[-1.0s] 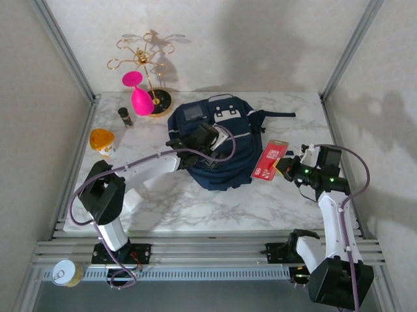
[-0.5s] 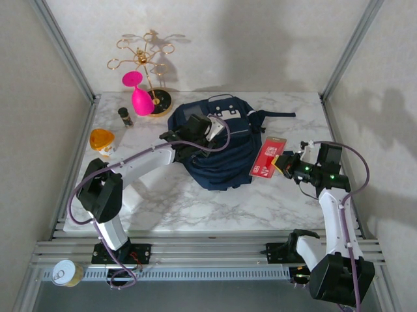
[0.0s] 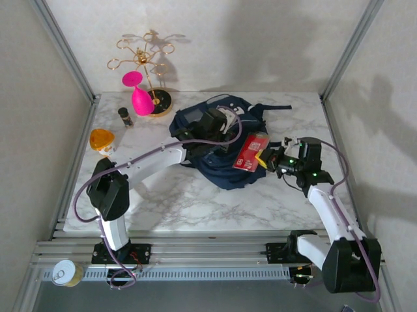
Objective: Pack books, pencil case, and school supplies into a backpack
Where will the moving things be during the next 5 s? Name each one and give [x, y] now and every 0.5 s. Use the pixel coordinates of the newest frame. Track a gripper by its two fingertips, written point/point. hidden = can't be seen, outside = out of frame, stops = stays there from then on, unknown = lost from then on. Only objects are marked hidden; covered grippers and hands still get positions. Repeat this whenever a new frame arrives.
navy blue backpack: [221, 140] [227, 147] [227, 147] [227, 146] [228, 146] [229, 146] [229, 145] stops
flat red stationery package: [251, 151] [242, 142] [241, 142] [240, 142] hidden hidden hidden hidden hidden hidden hidden
left gripper: [225, 148]/[223, 148] [235, 151]/[232, 151] [232, 147]/[229, 147] [235, 146]/[232, 146] [229, 144]/[224, 149] [214, 145]/[207, 154] [210, 145]/[203, 156] [213, 144]/[206, 155] stops
right gripper: [255, 156]/[257, 159] [244, 144]/[247, 143] [246, 141]/[249, 139] [249, 141]/[253, 136] [243, 147]/[246, 146] [219, 165]/[218, 171] [209, 157]/[210, 163] [214, 154]/[216, 159] [225, 159]/[226, 165] [234, 163]/[234, 170] [241, 167]/[242, 173]

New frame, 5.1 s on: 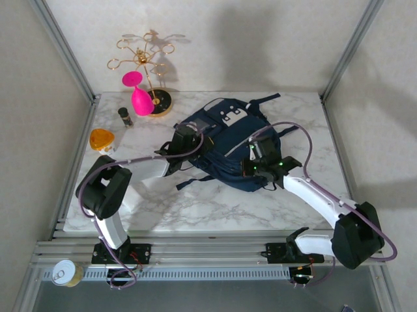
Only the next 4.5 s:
navy blue backpack: [231, 143] [226, 146] [225, 146] [219, 147] [213, 148] [210, 146] [207, 143] stops
left gripper: [213, 144]/[206, 155] [214, 153]/[208, 163] [213, 157]/[208, 166] [204, 154]/[198, 162] [199, 152]/[193, 161] [195, 156]/[189, 164] [193, 147]/[187, 156] [160, 147]/[143, 157] [138, 155]/[106, 165] [139, 148]/[106, 157]
right gripper: [243, 168]/[244, 174] [223, 171]/[227, 181] [221, 171]/[227, 182] [229, 166]/[233, 177] [222, 166]/[226, 177] [232, 166]/[233, 175] [234, 152]/[237, 161] [266, 147]/[279, 150] [278, 151]/[306, 149] [277, 149]/[306, 148]

